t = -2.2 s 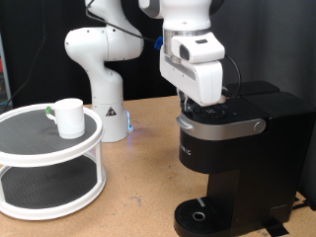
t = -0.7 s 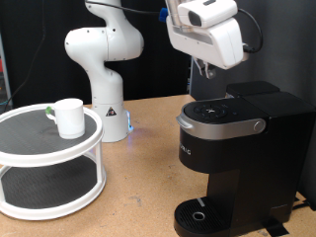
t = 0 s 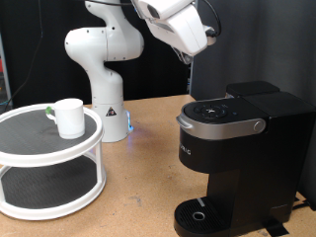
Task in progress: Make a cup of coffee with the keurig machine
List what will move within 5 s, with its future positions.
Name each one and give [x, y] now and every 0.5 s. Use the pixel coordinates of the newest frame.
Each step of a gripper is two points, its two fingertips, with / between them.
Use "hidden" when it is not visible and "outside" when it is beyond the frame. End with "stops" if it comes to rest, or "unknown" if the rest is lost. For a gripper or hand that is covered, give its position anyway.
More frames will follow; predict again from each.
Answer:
white robot gripper: [189, 63]/[186, 61] [184, 74]/[183, 70] [175, 72]/[174, 68] [160, 60]/[162, 56] [147, 55]/[152, 50] [130, 49]/[133, 45] [112, 43]/[115, 39] [86, 36]/[89, 32] [74, 33]/[77, 29] [62, 32]/[65, 28] [51, 43]/[55, 39]

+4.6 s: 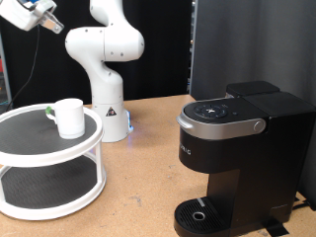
white robot gripper: [59, 32]/[63, 28] [51, 44]/[55, 39] [51, 50]/[55, 46] [52, 67]/[56, 63] [52, 79]/[57, 74] [49, 90]/[58, 81] [46, 100]/[59, 89] [43, 107]/[61, 96] [45, 117]/[62, 107] [46, 119]/[63, 109] [47, 117]/[61, 109]

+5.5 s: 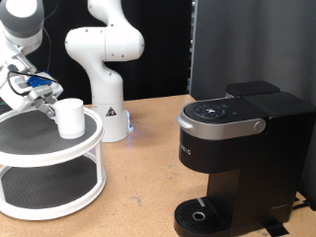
white mug with green-taped handle: [69, 118] [74, 103] [82, 93] [96, 98] [117, 105] [139, 112] [142, 116] [141, 122] [141, 130] [144, 144] [146, 155]
white robot gripper: [52, 115]/[56, 112] [58, 103]/[61, 99] [65, 94]/[69, 90] [79, 98]/[82, 94] [99, 104]/[102, 100] [120, 111]/[124, 106] [124, 115]/[127, 110] [124, 121]/[127, 117] [124, 130]/[127, 125] [127, 143]/[130, 138] [129, 154]/[132, 149]

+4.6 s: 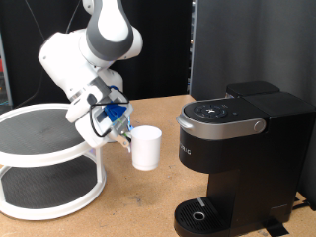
white mug with green-taped handle: [145, 147] [146, 158] [149, 167] [158, 173] [169, 177] [180, 179] [189, 182] [193, 190] [194, 200] [194, 203] [194, 203]
white robot gripper: [127, 146]/[130, 141] [129, 156]/[132, 151] [132, 165]/[135, 160] [140, 171]/[143, 166] [151, 175]/[154, 170] [162, 176]/[165, 171] [170, 179]/[173, 174] [175, 187]/[177, 182] [176, 198]/[179, 193] [175, 208]/[183, 188] [164, 202]/[173, 176]

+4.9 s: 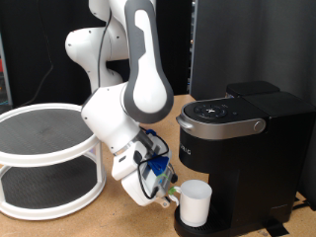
white robot gripper: [167, 206]/[175, 180] [155, 185]/[164, 160] [148, 172]/[156, 147] [143, 151]/[150, 128] [140, 122]/[149, 101] [139, 88]/[151, 71] [155, 86]/[156, 66] [169, 84]/[162, 63] [195, 68]/[196, 48] [221, 52]/[232, 33] [210, 80]/[208, 63]

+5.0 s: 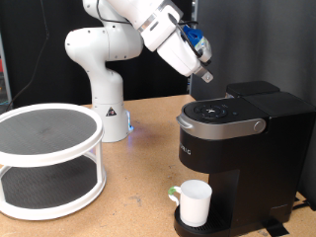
white robot gripper: [210, 80]/[208, 63] [198, 88]/[185, 69] [189, 91]/[172, 74] [190, 92]/[171, 76] [204, 87]/[182, 74] [220, 81]/[198, 69] [238, 68]/[213, 59] [237, 67]/[209, 57] [233, 78]/[208, 66] [227, 88]/[210, 80] [221, 98]/[212, 93]

